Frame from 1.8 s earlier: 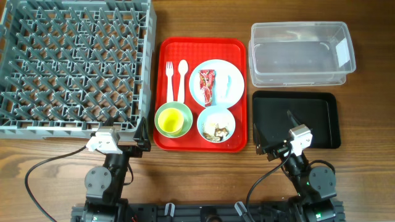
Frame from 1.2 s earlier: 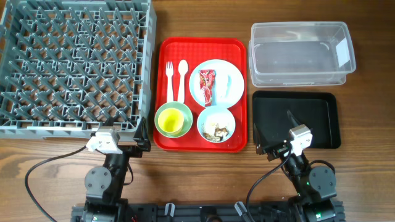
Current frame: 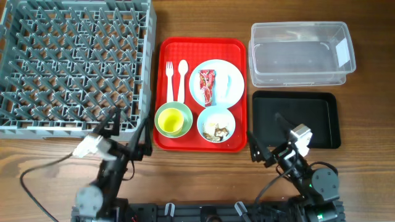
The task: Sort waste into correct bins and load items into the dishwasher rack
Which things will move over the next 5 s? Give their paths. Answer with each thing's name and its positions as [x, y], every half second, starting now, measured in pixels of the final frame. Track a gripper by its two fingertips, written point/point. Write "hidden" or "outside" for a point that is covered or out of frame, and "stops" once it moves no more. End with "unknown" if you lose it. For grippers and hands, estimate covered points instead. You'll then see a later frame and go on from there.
yellow cup: [171, 121] [171, 121] [171, 121] [171, 121] [193, 102] [204, 109] [198, 125] [192, 126] [188, 130] [149, 116] hidden
robot's left gripper: [118, 107]/[145, 117] [112, 102]/[142, 103] [116, 116]/[148, 105] [80, 142]/[117, 127] [80, 140]/[116, 125] [147, 104]/[170, 114] [180, 126]/[178, 148] [182, 132]/[179, 149] [181, 130]/[180, 143] [140, 120]/[155, 122] [112, 108]/[130, 101]
robot's right gripper: [248, 131]/[274, 114] [256, 116]/[287, 98] [215, 95]/[237, 93] [175, 119]/[190, 117] [190, 110]/[190, 110] [212, 101]/[212, 100] [197, 117]/[197, 116] [184, 117]/[184, 117] [185, 125]/[183, 109] [217, 97]/[228, 88] [240, 111]/[260, 110]

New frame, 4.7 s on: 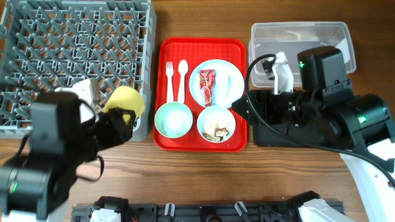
yellow cup: [124, 105] hidden [103, 113] [105, 117] stops
light blue bowl: [216, 124] [216, 124] [216, 124] [216, 124] [216, 124] [217, 124] [217, 124] [234, 110] [269, 111] [278, 108] [280, 103]
rice and food scraps: [216, 128] [216, 128] [216, 128] [216, 128] [216, 128] [216, 128] [217, 128] [235, 114] [275, 118] [286, 122] [289, 126]
robot's left gripper: [114, 120]/[132, 114] [114, 105]/[131, 98] [93, 119]/[108, 108] [97, 120]/[117, 104] [105, 118]/[139, 110] [101, 138]/[137, 131] stops
robot's right gripper: [234, 107]/[253, 105] [242, 113]/[263, 112] [243, 113]/[265, 113] [243, 115]/[265, 115] [225, 91]/[238, 89] [193, 123]/[203, 122] [198, 122]/[202, 121] [211, 111]/[212, 111] [263, 104]/[264, 104] [272, 100]/[272, 100] [276, 99]/[277, 99]

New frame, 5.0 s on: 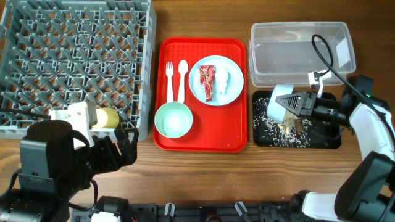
light blue bowl: [280, 103] [278, 104] [278, 102] hidden hidden hidden [211, 125] [216, 129] stops
crumpled white napkin: [222, 81] [222, 81] [222, 81] [222, 81] [222, 81] [222, 81] hidden [222, 81] hidden [267, 60] [278, 60]
robot's right gripper: [276, 99]/[277, 99] [276, 99]/[276, 100] [278, 98]/[278, 98] [279, 100]/[279, 100] [257, 111]/[257, 111] [204, 132]/[205, 132] [201, 88]/[220, 84] [215, 76]/[224, 76] [229, 59]/[229, 59] [261, 49]/[277, 50] [199, 68]/[215, 65]

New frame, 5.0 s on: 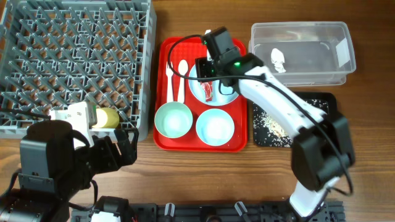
red wrapper: [207, 82] [234, 62] [270, 39] [265, 59] stops
robot's left gripper: [101, 138]/[137, 131] [101, 138]/[137, 131] [101, 138]/[137, 131] [101, 138]/[137, 131] [101, 138]/[137, 131] [101, 138]/[137, 131] [101, 138]/[137, 131] [101, 136]/[137, 129] [125, 86]/[157, 77] [166, 76]/[179, 76] [167, 78]/[173, 78]
robot's right gripper: [199, 68]/[215, 65] [215, 76]/[216, 76] [270, 41]/[290, 43] [273, 80]/[306, 79] [288, 91]/[328, 78] [255, 135]/[285, 112] [250, 133]/[279, 111] stops

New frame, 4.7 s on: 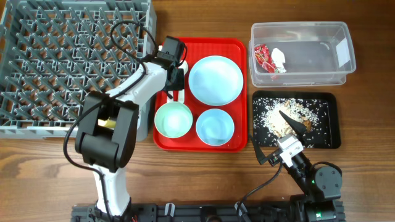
white plastic fork: [170, 82] [170, 82] hidden hidden hidden [141, 86] stops
white plastic spoon: [182, 81] [182, 81] [182, 81] [182, 81] [182, 81] [182, 81] hidden hidden hidden [136, 89] [136, 89]
robot's left gripper: [166, 83]/[177, 83] [168, 79]/[173, 79] [166, 69]/[166, 69] [131, 59]/[132, 60] [151, 57]/[169, 58] [176, 84]/[189, 85] [181, 79]/[181, 79] [155, 52]/[155, 52] [119, 66]/[142, 66] [162, 75]/[179, 75] [195, 122]/[205, 123]

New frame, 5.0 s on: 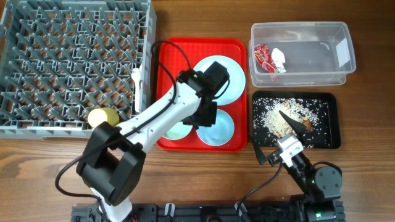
light blue bowl: [215, 127] [219, 128] [218, 125] [134, 69] [102, 48] [114, 52] [127, 54] [130, 54] stops
green bowl: [174, 121] [174, 121] [174, 121] [174, 121] [174, 121] [174, 121] [174, 121] [173, 121] [178, 122] [188, 123] [189, 123]
robot's left gripper: [195, 122]/[205, 123] [201, 127]/[209, 128] [199, 126]/[199, 126] [117, 72]/[117, 72] [92, 54]/[92, 54] [112, 57]/[112, 57] [139, 63]/[158, 65] [162, 118]/[176, 117] [160, 121]/[172, 120] [185, 128]/[198, 129] [167, 122]/[177, 121]

